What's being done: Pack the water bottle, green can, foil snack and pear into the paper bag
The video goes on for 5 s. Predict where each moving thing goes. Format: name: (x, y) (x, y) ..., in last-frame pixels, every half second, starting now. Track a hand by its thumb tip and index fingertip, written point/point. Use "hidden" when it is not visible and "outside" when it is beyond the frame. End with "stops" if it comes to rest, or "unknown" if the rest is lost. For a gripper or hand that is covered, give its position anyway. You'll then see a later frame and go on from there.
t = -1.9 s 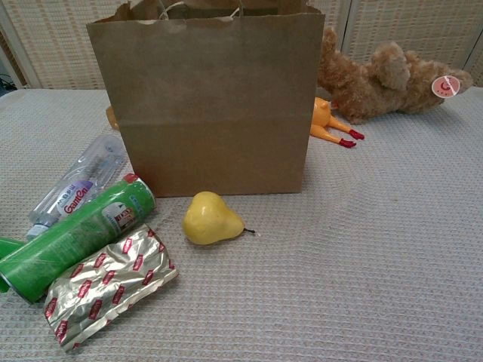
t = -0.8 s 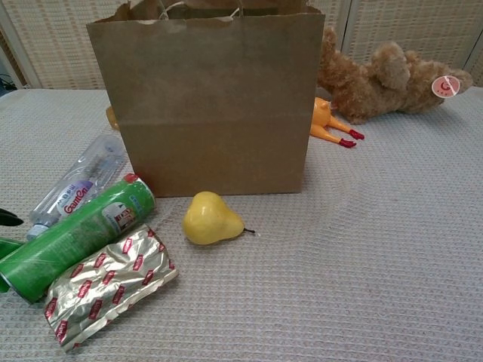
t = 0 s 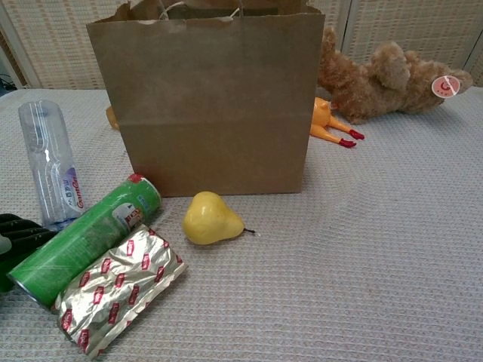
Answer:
green plastic object: (9, 270) hidden hidden (2, 23) hidden (263, 1) (296, 9) (282, 3) (253, 2) hidden hidden
clear water bottle: (51, 166) (33, 173) (26, 186) stops
five-fingered robot hand: (0, 290)/(57, 236) (0, 272)/(22, 239) outside outside outside outside outside outside outside outside outside

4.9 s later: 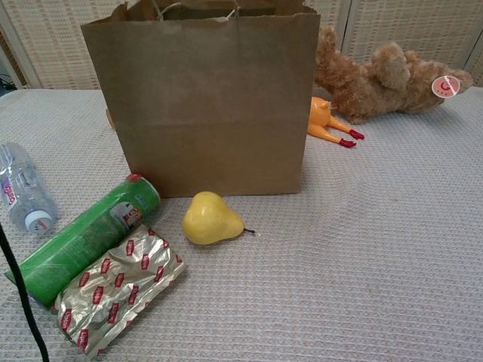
five-fingered robot hand: outside outside (0, 79)/(8, 46) (0, 158)/(51, 124) (11, 189)/(77, 166) (13, 185)/(82, 166) (5, 185)/(78, 171) (1, 197)/(72, 181) (0, 200)/(48, 178) outside outside

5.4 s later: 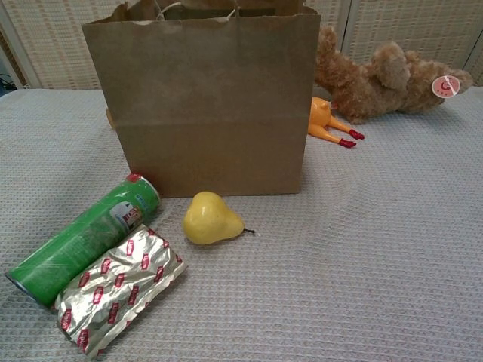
five-fingered robot hand: outside outside (152, 24)/(179, 2) (162, 26)/(183, 4) outside outside outside outside outside (0, 290)/(8, 213) (0, 286)/(21, 204)

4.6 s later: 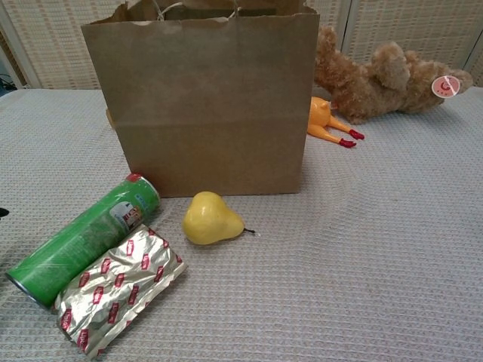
green Pringles can: (83, 241) (83, 241) (83, 241) (83, 241) (83, 241) (71, 225) (57, 204) (53, 198) (65, 197) (81, 188) (76, 187)
foil snack packet: (118, 288) (118, 288) (118, 288) (124, 286) (133, 281) (137, 279) stops
five-fingered robot hand: (0, 290)/(8, 213) (0, 285)/(24, 202) (0, 319)/(60, 236) (25, 333)/(102, 265) (56, 311)/(125, 260) (47, 280)/(104, 238) (17, 252)/(63, 208) (9, 241)/(42, 184) (43, 240)/(62, 174) (72, 225)/(81, 164) (60, 218)/(77, 157)

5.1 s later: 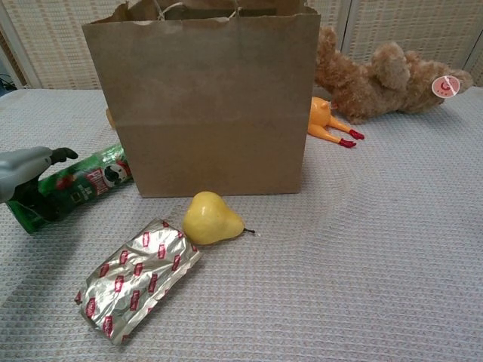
green Pringles can: (75, 186) (75, 186) (65, 175) (20, 62) hidden hidden (185, 8) hidden hidden hidden hidden
five-fingered robot hand: (57, 216)/(77, 156) (55, 213)/(76, 158) (44, 207)/(57, 157) outside outside outside (157, 21)/(192, 0) outside outside outside outside

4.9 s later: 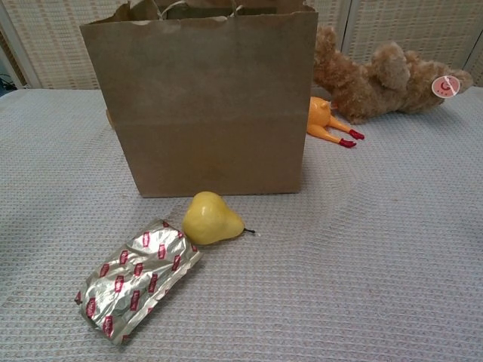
foil snack packet: (137, 279) (137, 279) (137, 279) (137, 279) (137, 279) (137, 280) (145, 279) (152, 275) (148, 266) (133, 256) (84, 212)
yellow pear: (211, 220) (211, 220) (211, 220) (211, 220) (211, 220) (211, 220) (213, 217) stops
five-fingered robot hand: outside (0, 253)/(26, 179) (0, 290)/(61, 199) (27, 323)/(82, 225) (50, 330)/(102, 238) (72, 348)/(121, 257) (93, 347)/(138, 258) (115, 336)/(156, 252) (115, 318)/(156, 248) (107, 288)/(138, 240) (60, 227)/(74, 193)

